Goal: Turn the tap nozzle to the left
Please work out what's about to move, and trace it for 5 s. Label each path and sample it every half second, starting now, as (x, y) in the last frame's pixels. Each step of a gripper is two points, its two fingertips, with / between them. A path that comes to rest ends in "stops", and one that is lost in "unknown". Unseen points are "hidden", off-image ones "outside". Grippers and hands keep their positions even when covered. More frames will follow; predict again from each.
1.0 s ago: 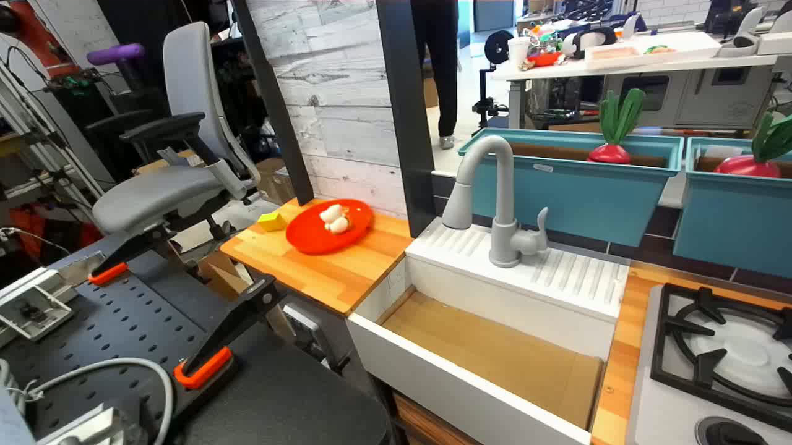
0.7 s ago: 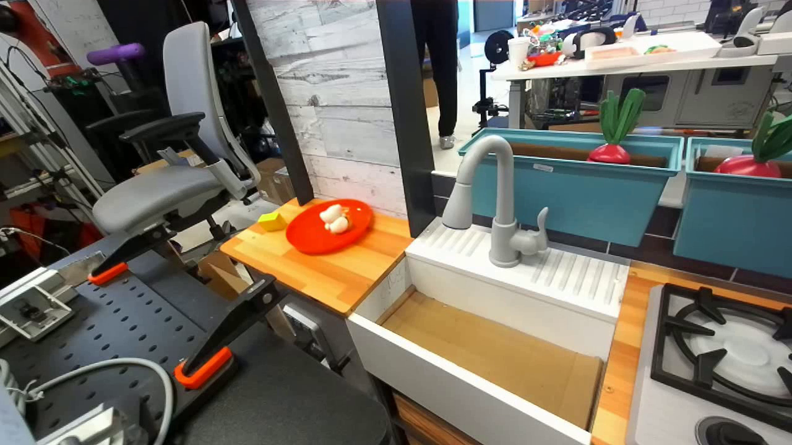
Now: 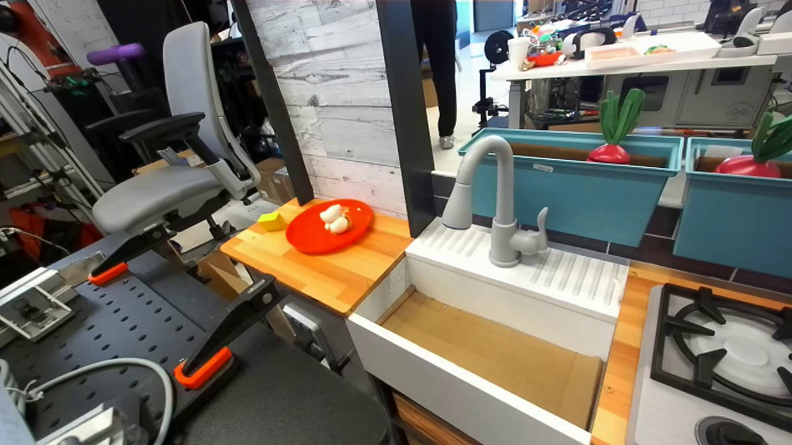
gripper: outside outside (422, 23)/(345, 35) (486, 128)/(411, 118) (488, 170)/(427, 148) (485, 193)/(436, 170) (466, 200)/(450, 191) (460, 196)/(451, 190) (492, 196)/(452, 177) (489, 197)/(460, 183) (474, 192)/(460, 185)

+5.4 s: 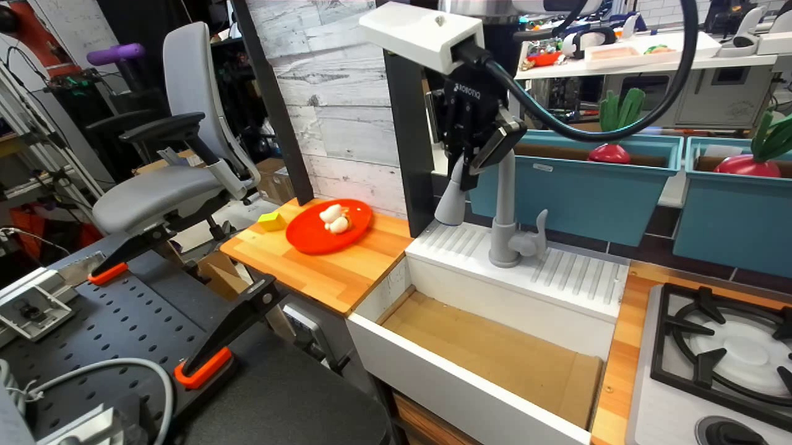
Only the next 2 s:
gripper: (467, 190)/(456, 181) (458, 185)/(449, 176) (451, 170)/(444, 161) (450, 167)/(433, 145) (455, 159)/(428, 126)

